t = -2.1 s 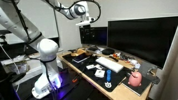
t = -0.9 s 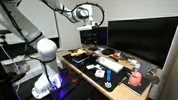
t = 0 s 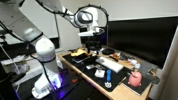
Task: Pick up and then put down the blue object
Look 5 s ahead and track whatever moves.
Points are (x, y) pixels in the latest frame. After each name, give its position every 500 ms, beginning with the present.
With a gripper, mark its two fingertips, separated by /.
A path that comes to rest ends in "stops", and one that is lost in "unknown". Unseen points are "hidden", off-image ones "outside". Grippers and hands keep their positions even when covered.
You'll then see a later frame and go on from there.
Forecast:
gripper: (98, 54)/(90, 53) (98, 62)/(90, 59) (102, 67)/(95, 64) (106, 70)/(99, 66) (110, 74)/(102, 69) (112, 74)/(105, 69) (113, 74)/(106, 69) (112, 74)/(106, 69) (112, 75)/(105, 70) (110, 75)/(107, 73) (110, 75)/(108, 73)

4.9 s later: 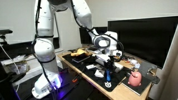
blue flashlight: (108, 75) (109, 72) (110, 67) (114, 66) (117, 65) (121, 64) (122, 65) (123, 67) (122, 64) (114, 62) (106, 59)
gripper: (110, 75)/(108, 73) (111, 72)/(109, 70) (112, 66)/(109, 64) (114, 63)/(112, 61) (119, 61)/(116, 60) (122, 62)/(119, 61) (124, 62)/(122, 61) (124, 65)/(122, 63) (123, 63)/(121, 61) (116, 60)/(115, 58) (106, 59)/(105, 58)

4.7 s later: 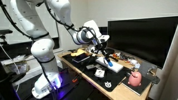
blue flashlight: (109, 62) (103, 56) (97, 53) (92, 52) (87, 53) (84, 53) (84, 54) (85, 54) (87, 54) (89, 55) (92, 56)
gripper: (110, 61)/(108, 60) (105, 56)/(103, 55) (100, 52)/(98, 51) (94, 52)/(92, 51) (89, 53)/(87, 51) (86, 53)/(84, 52) (85, 54)/(83, 52) (87, 54)/(85, 53) (89, 54)/(87, 53) (91, 54)/(89, 53) (93, 56)/(91, 55)

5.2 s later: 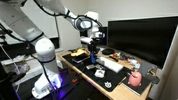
blue flashlight: (93, 58) (97, 60) (101, 59) (106, 53) (108, 45) (109, 35) (108, 28) (108, 25) (108, 29) (107, 37) (107, 44)
gripper: (95, 57)/(92, 56) (98, 60)/(96, 59) (103, 59)/(100, 58) (108, 52)/(105, 51) (110, 44)/(107, 43) (110, 35)/(107, 34) (109, 27)/(107, 27) (109, 23)/(107, 23) (109, 27)/(106, 27) (109, 35)/(106, 35) (108, 43)/(105, 43)

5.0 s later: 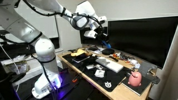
blue flashlight: (107, 44) (105, 50) (102, 56) (102, 62) (103, 64) (104, 67) (105, 71) (106, 73) (107, 74) stops
gripper: (108, 43)/(105, 43) (106, 49)/(104, 49) (104, 55)/(102, 54) (103, 61)/(101, 60) (105, 64)/(103, 63) (106, 67)/(103, 65) (107, 71)/(105, 69) (108, 73)/(106, 71) (109, 74)/(106, 72) stops

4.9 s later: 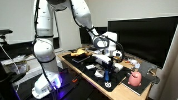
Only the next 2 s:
gripper: (109, 75)/(106, 73) (112, 75)/(105, 71) (113, 73)/(105, 68) (113, 63)/(105, 60) (111, 53)/(103, 51)

